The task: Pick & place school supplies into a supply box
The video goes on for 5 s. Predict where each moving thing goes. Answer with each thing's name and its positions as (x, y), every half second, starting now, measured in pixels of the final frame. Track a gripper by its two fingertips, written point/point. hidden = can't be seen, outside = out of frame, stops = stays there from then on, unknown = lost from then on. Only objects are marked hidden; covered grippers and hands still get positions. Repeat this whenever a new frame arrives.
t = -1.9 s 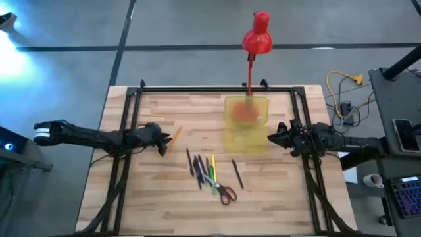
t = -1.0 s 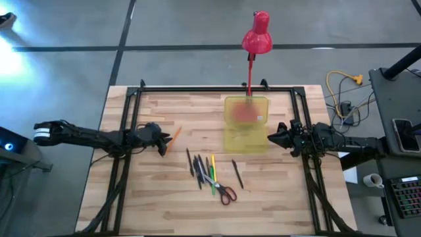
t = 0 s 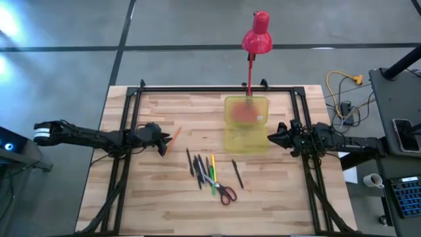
robot's left gripper: (170, 136)/(172, 139) (170, 136)/(172, 139) (170, 136)/(172, 139) (173, 135)/(175, 135) (172, 133)/(173, 131) (173, 125)/(174, 123) (178, 116)/(179, 116) (194, 120)/(196, 120) (205, 118)/(208, 119) (207, 120)/(210, 121) (211, 122)/(214, 123)
robot's right gripper: (268, 139)/(267, 138) (268, 139)/(267, 138) (269, 129)/(268, 129) (270, 121)/(269, 121) (273, 112)/(273, 112) (271, 113)/(271, 113) (274, 113)/(275, 113) (286, 123)/(288, 123) (276, 125)/(280, 128) (278, 118)/(281, 122) (271, 113)/(274, 118)

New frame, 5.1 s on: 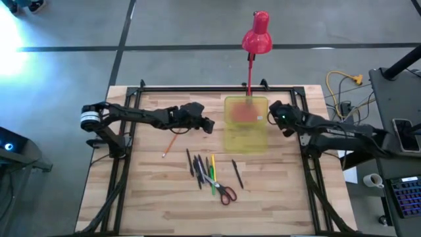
translucent yellow supply box: (246, 125) (241, 124) (235, 124) (234, 124) (233, 124) stops
robot's left gripper: (211, 121)/(214, 123) (212, 122)/(215, 124) (214, 126)/(217, 127) (216, 125)/(219, 126) (216, 125)/(219, 127) (215, 126)/(218, 127) (215, 126)/(218, 127) (216, 128)/(219, 129) (217, 127)/(220, 128) (220, 123)/(222, 125) (196, 106)/(200, 108)
robot's right gripper: (271, 114)/(274, 119) (261, 112)/(263, 117) (256, 113)/(259, 117) (253, 115)/(256, 118) (250, 115)/(253, 115) (250, 121)/(257, 120) (250, 115)/(256, 113) (243, 117)/(248, 115) (242, 115)/(245, 113) (243, 115)/(245, 114) (242, 120)/(242, 119)

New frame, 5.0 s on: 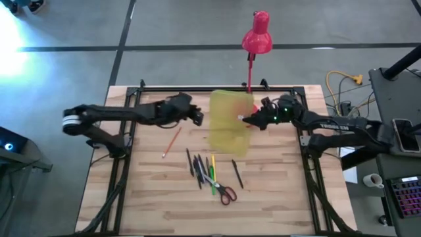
translucent yellow supply box: (231, 122) (222, 100) (212, 104) (210, 116) stops
robot's left gripper: (196, 106)/(200, 108) (179, 104)/(182, 105) (171, 102)/(174, 103) (170, 103)/(173, 104) (171, 106)/(174, 107) (172, 121)/(175, 121) (179, 136)/(182, 137) (182, 148)/(184, 150) (180, 156)/(182, 159) (179, 158)/(182, 161) (178, 161)/(181, 164)
robot's right gripper: (242, 120)/(242, 119) (234, 121)/(235, 115) (218, 119)/(218, 113) (216, 130)/(214, 125) (216, 138)/(214, 131) (216, 133)/(216, 124) (236, 144)/(238, 136) (235, 164)/(238, 156) (232, 181)/(238, 176) (227, 195)/(233, 190) (227, 196)/(231, 192)

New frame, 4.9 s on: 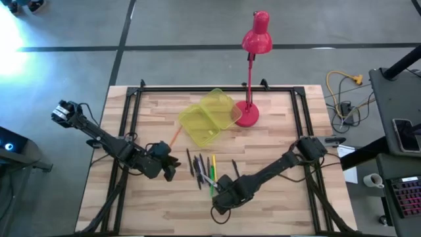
red-handled scissors: (220, 189) (220, 188) (219, 188) (234, 182) (206, 134) (205, 123) (204, 124) (201, 128) (199, 131) stops
robot's left gripper: (178, 161)/(181, 164) (178, 161)/(181, 164) (178, 161)/(181, 164) (178, 167)/(180, 170) (181, 166)/(182, 170) (176, 144)/(179, 147) (177, 137)/(179, 140) (177, 135)/(179, 138) (177, 136)/(180, 139) (175, 142)/(178, 144) (182, 132)/(185, 136)
robot's right gripper: (227, 198)/(231, 193) (229, 196)/(231, 194) (232, 196)/(233, 194) (230, 180)/(232, 179) (215, 141)/(216, 140) (212, 131)/(212, 130) (212, 130)/(213, 128) (209, 133)/(211, 130) (208, 130)/(211, 126) (215, 123)/(218, 120) (231, 128)/(234, 123)

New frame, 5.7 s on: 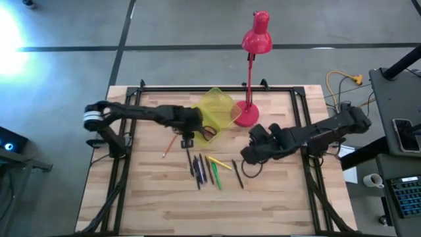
black pen: (237, 174) (237, 174) (237, 174) (237, 174) (237, 174) (237, 174) (234, 164) (221, 147) (199, 127) (192, 130) (189, 132)
robot's left gripper: (194, 131)/(194, 135) (196, 136)/(196, 136) (197, 124)/(197, 124) (190, 130)/(190, 130) (177, 147)/(177, 147) (173, 151)/(173, 151) (174, 154)/(174, 154) (168, 153)/(168, 153) (169, 145)/(169, 145) (165, 141)/(169, 143) (166, 144)/(171, 146)
robot's right gripper: (251, 141)/(253, 140) (257, 146)/(259, 145) (256, 145)/(258, 143) (255, 145)/(257, 144) (246, 169)/(251, 166) (235, 176)/(242, 172) (237, 172)/(237, 171) (219, 139)/(219, 139) (205, 125)/(206, 125) (201, 118)/(206, 113) (212, 118)/(218, 112)

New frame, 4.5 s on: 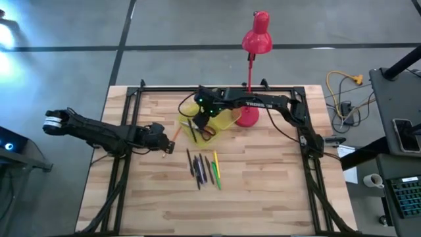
orange pencil: (172, 142) (172, 142) (170, 144) (169, 147) (175, 150) (180, 152) (178, 150) (174, 153) (170, 163) (169, 174) (170, 174)
robot's left gripper: (165, 141)/(169, 143) (166, 144)/(171, 146) (167, 147)/(167, 147) (166, 150)/(166, 150) (177, 138)/(177, 138) (177, 152)/(179, 153) (176, 155)/(180, 157) (167, 158)/(167, 158) (160, 167)/(160, 167) (164, 174)/(164, 174) (164, 175)/(164, 175)
robot's right gripper: (201, 118)/(206, 113) (212, 118)/(218, 112) (233, 127)/(237, 122) (248, 132)/(252, 130) (247, 139)/(250, 138) (246, 140)/(249, 138) (246, 140)/(250, 138) (247, 140)/(250, 138) (234, 153)/(235, 151) (215, 174)/(216, 172) (196, 191)/(197, 189)

